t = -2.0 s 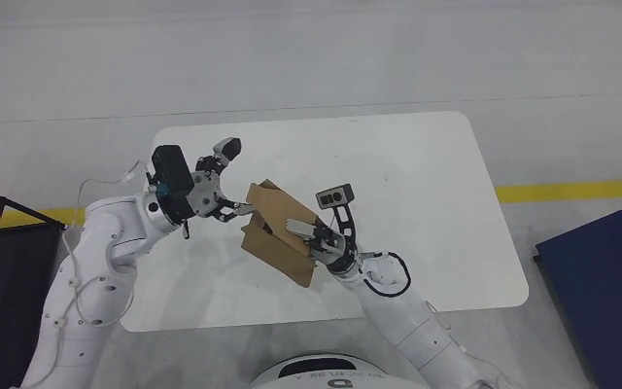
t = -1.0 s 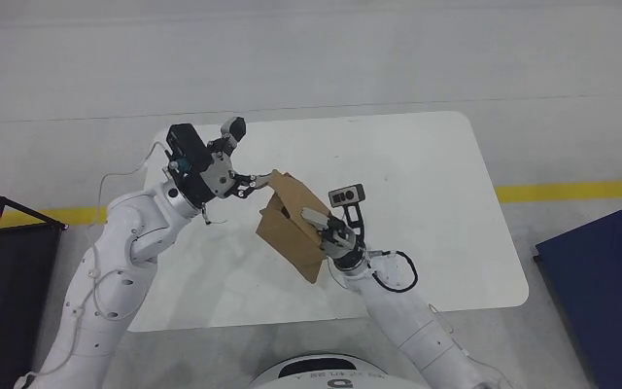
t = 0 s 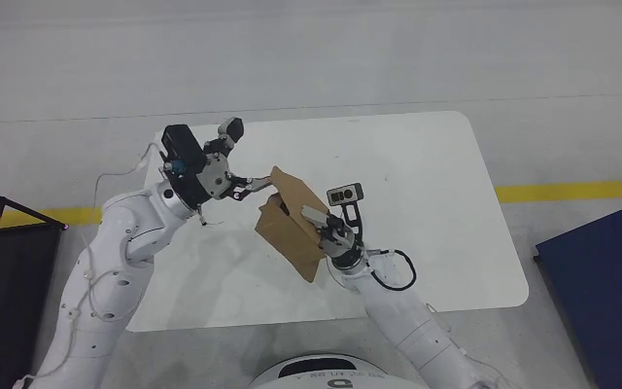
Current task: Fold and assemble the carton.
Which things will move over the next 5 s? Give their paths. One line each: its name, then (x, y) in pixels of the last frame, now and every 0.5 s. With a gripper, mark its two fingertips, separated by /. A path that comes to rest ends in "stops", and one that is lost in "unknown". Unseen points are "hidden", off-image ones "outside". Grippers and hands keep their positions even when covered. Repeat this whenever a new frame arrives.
brown cardboard carton: (296, 224) (297, 225) (298, 226) (308, 218) (306, 220) (304, 222) (303, 225) (302, 230) (306, 235) (299, 234) (295, 233)
robot's left gripper: (238, 119)/(279, 182) (226, 117)/(267, 191) (252, 129)/(290, 202) (224, 119)/(266, 197) (263, 135)/(297, 208) (248, 123)/(290, 192) (219, 116)/(265, 163) (239, 118)/(275, 172) (262, 142)/(289, 201) (258, 144)/(283, 205) (262, 156)/(282, 218)
robot's right gripper: (302, 207)/(301, 207) (302, 205)/(302, 205) (304, 210)/(304, 210) (316, 200)/(315, 200) (310, 202)/(309, 202) (310, 206)/(310, 206) (309, 205)/(309, 206) (296, 213)/(295, 213) (304, 213)/(303, 214) (293, 210)/(293, 210) (287, 208)/(286, 209)

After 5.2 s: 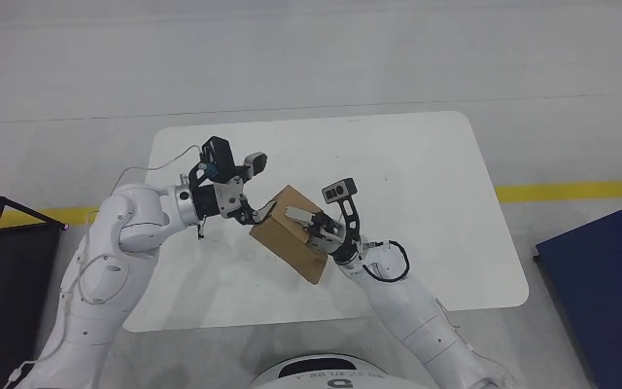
brown cardboard carton: (294, 233) (294, 234) (290, 235) (287, 236) (286, 238) (292, 240) (298, 242) (297, 243) (295, 245) (294, 246) (315, 253)
robot's left gripper: (265, 156)/(285, 218) (255, 155)/(274, 218) (248, 153)/(267, 216) (249, 156)/(267, 220) (256, 160)/(271, 225) (252, 158)/(268, 223) (252, 164)/(267, 229) (262, 173)/(273, 237) (261, 173)/(273, 238) (233, 162)/(253, 224) (186, 146)/(222, 198)
robot's right gripper: (285, 209)/(284, 209) (285, 210)/(284, 211) (282, 212)/(281, 212) (271, 216)/(270, 217) (267, 217)/(267, 217) (276, 216)/(276, 216) (281, 222)/(281, 222) (273, 231)/(273, 232) (272, 232)/(272, 232) (274, 229)/(273, 229) (292, 238)/(292, 239)

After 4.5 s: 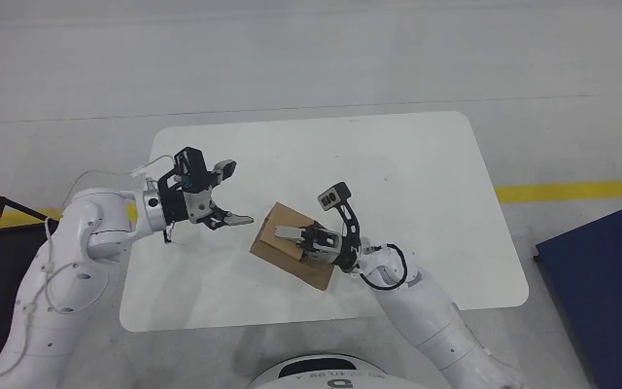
brown cardboard carton: (294, 246) (315, 253) (336, 260) (324, 257) (321, 255) (339, 242) (347, 234) (347, 233) (349, 230) (349, 225) (341, 214)
robot's left gripper: (233, 162)/(253, 224) (186, 146)/(222, 198) (198, 160)/(234, 207) (211, 164)/(244, 214) (208, 169)/(242, 216) (209, 166)/(243, 213) (213, 171)/(246, 217) (223, 172)/(255, 218) (261, 162)/(291, 209) (297, 151)/(317, 201) (288, 158)/(308, 205)
robot's right gripper: (274, 229)/(273, 229) (292, 238)/(292, 239) (299, 249)/(314, 256) (287, 249)/(311, 253) (297, 249)/(297, 250) (325, 247)/(326, 247) (328, 236)/(341, 230) (300, 224)/(353, 193) (356, 203)/(401, 190) (354, 250)/(366, 250) (342, 218)/(353, 220)

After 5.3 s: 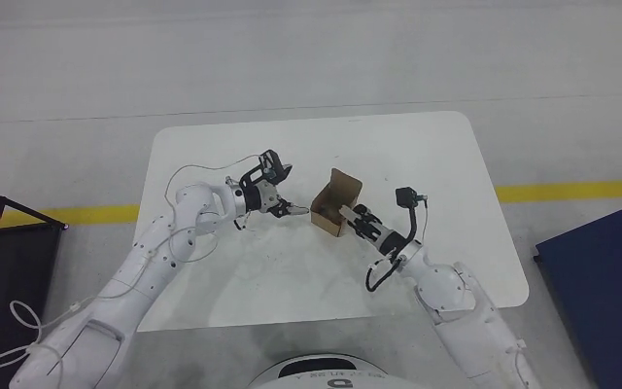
robot's left gripper: (289, 167)/(308, 214) (278, 160)/(300, 206) (294, 170)/(316, 210) (303, 173)/(323, 212) (303, 178)/(320, 217) (324, 204)/(331, 248) (287, 179)/(299, 217) (277, 181)/(292, 217) (277, 185)/(292, 221) (297, 205)/(311, 244) (304, 211)/(318, 250)
robot's right gripper: (339, 208)/(353, 211) (352, 212)/(363, 217) (345, 211)/(357, 217) (338, 207)/(352, 214) (342, 199)/(355, 206) (354, 204)/(365, 211) (359, 204)/(369, 211) (350, 208)/(362, 215) (339, 211)/(352, 216) (332, 209)/(348, 216) (328, 213)/(344, 217)

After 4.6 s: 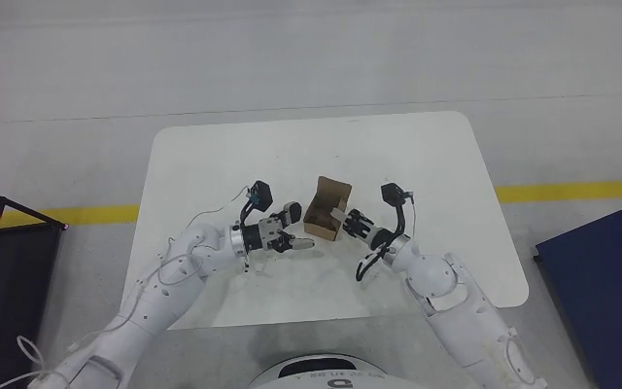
brown cardboard carton: (327, 209) (327, 209) (328, 209) (330, 210) (333, 216) (330, 218) (330, 218) (330, 218) (327, 221) (322, 224) (319, 226)
robot's left gripper: (300, 207)/(314, 246) (305, 212)/(318, 251) (306, 212)/(320, 252) (280, 195)/(297, 231) (228, 175)/(266, 196) (251, 179)/(285, 209) (260, 189)/(296, 222) (275, 185)/(309, 219) (290, 186)/(321, 223) (303, 194)/(328, 225) (289, 195)/(321, 227)
robot's right gripper: (331, 210)/(347, 216) (328, 214)/(344, 217) (331, 213)/(343, 215) (345, 208)/(346, 208) (331, 208)/(358, 214) (355, 207)/(366, 206) (337, 220)/(348, 216) (335, 214)/(343, 207) (337, 216)/(352, 214) (331, 221)/(348, 217) (328, 223)/(347, 217)

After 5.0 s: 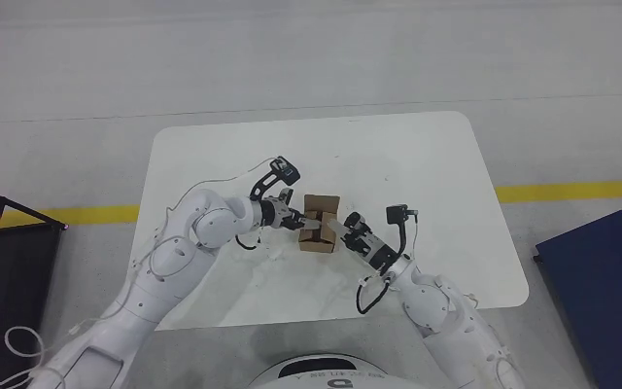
brown cardboard carton: (319, 226) (318, 222) (317, 218) (316, 216) (314, 217) (314, 217) (311, 217) (305, 218) (300, 219) stops
robot's left gripper: (289, 195)/(321, 227) (275, 204)/(308, 232) (292, 209)/(314, 229) (306, 209)/(306, 209) (288, 195)/(313, 214) (245, 188)/(282, 210) (251, 212)/(280, 240) (267, 213)/(295, 241) (265, 210)/(294, 239) (262, 212)/(289, 242) (253, 211)/(281, 240)
robot's right gripper: (328, 223)/(347, 217) (323, 222)/(344, 216) (319, 224)/(342, 217) (318, 227)/(351, 212) (333, 217)/(359, 206) (323, 204)/(350, 189) (302, 206)/(331, 187) (282, 224)/(309, 203) (280, 223)/(300, 210) (280, 226)/(303, 209) (283, 229)/(304, 209)

